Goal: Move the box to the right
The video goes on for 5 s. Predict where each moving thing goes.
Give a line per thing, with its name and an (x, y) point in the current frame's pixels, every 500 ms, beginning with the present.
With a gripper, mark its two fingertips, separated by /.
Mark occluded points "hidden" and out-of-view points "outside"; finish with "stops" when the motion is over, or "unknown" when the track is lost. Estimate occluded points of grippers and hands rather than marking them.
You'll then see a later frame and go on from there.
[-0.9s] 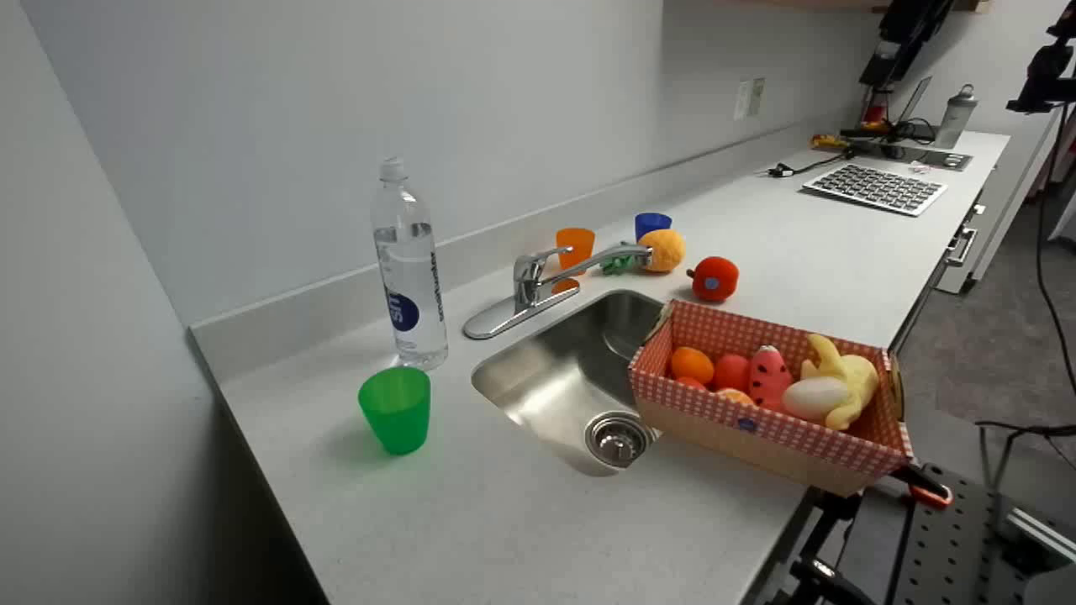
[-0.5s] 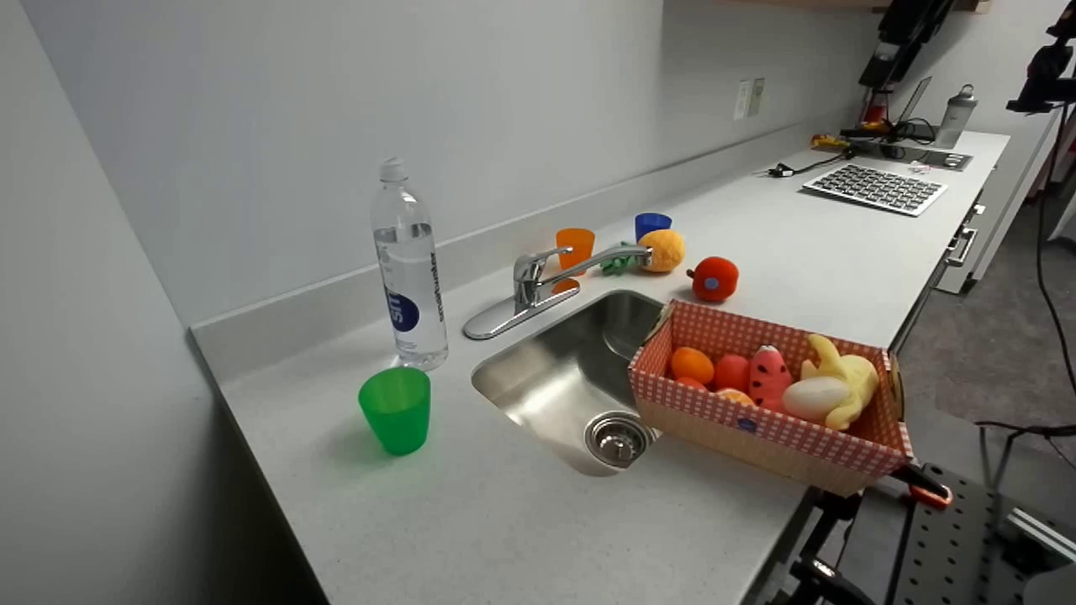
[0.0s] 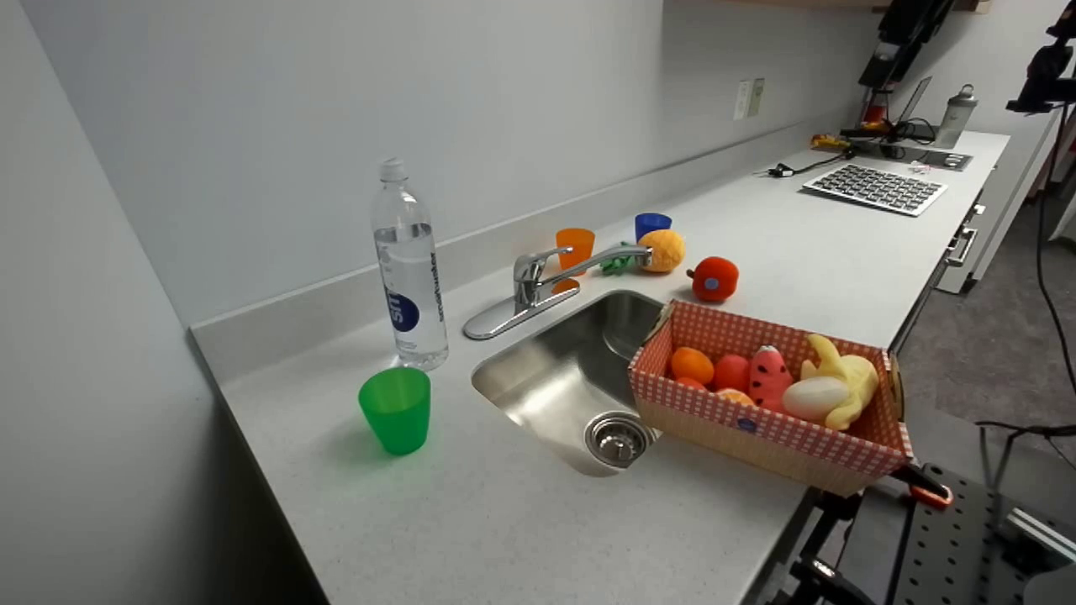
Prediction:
red checkered box of toy fruit: (770, 395) (770, 395) (770, 395) (770, 395) (770, 395) (770, 395) (770, 395) (770, 395) (770, 395) (765, 389) (779, 361)
gripper: (892, 78)/(872, 86) (892, 78)/(872, 86) (888, 86)/(869, 95) (865, 111)/(847, 124) (829, 178)/(811, 196) (800, 226)/(784, 250) (765, 258)/(750, 287) (744, 285)/(728, 316) (744, 301)/(726, 333) (750, 313)/(740, 327) (775, 304)/(772, 306)

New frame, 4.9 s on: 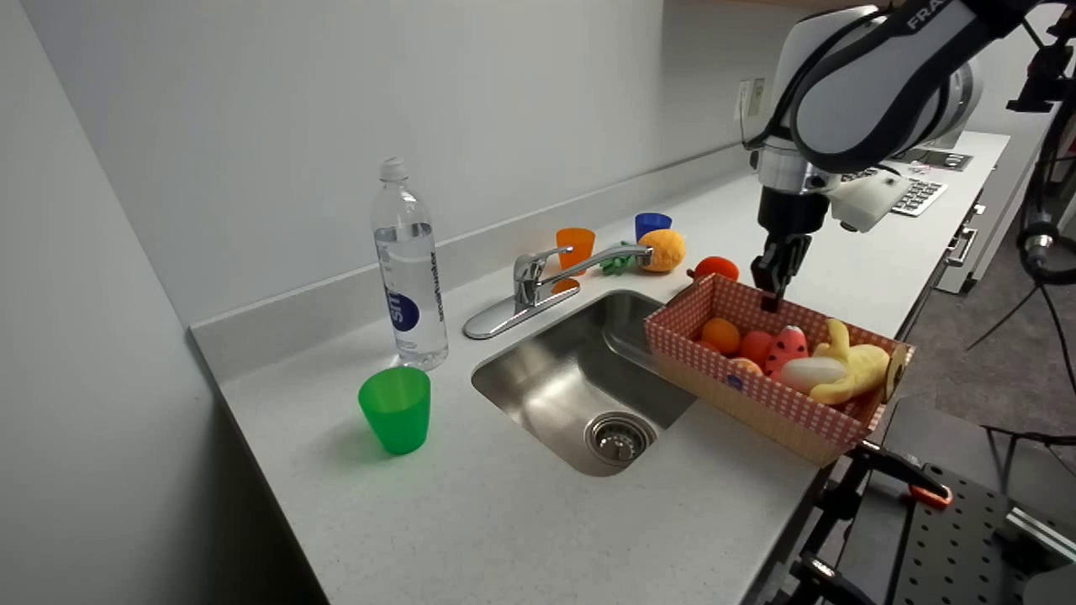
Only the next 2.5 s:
red checkered box of toy fruit: (775, 365) (803, 338) (826, 318) stops
gripper: (771, 306)/(768, 309) (808, 284)/(805, 285) (841, 268)/(838, 269) (853, 258)/(836, 264) (850, 241)/(816, 255) (795, 222)/(767, 241)

